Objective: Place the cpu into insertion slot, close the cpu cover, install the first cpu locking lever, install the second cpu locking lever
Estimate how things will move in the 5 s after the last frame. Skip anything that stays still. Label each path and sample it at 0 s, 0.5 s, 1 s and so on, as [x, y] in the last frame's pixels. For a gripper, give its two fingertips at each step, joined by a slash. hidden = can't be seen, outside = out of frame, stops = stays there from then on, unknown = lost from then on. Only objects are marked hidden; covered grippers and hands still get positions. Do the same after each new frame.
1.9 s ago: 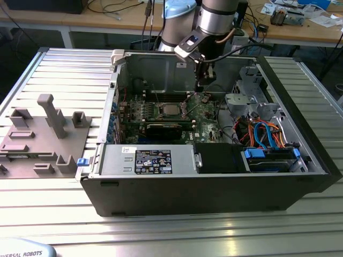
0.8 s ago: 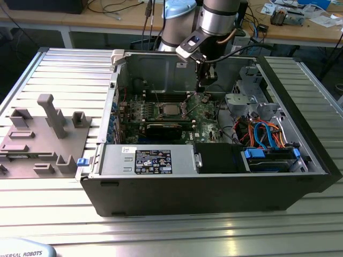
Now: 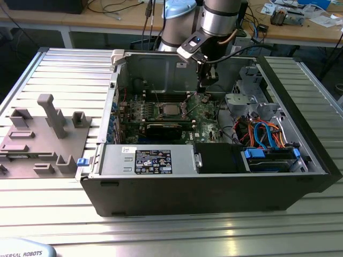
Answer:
gripper: [200, 92]/[200, 92] [200, 92]/[200, 92] [201, 93]/[201, 92] [201, 93]/[201, 93] [202, 93]/[202, 93] [202, 93]/[202, 93] [203, 93]/[203, 93] [205, 95]/[205, 95] [205, 96]/[205, 96] stops

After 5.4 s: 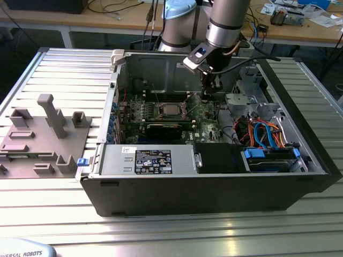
gripper: [205, 99]/[205, 99] [205, 99]/[204, 99] [204, 100]/[204, 100] [204, 100]/[204, 100] [202, 100]/[202, 100] [200, 100]/[200, 100] [199, 100]/[199, 100] [198, 100]/[198, 100] stops

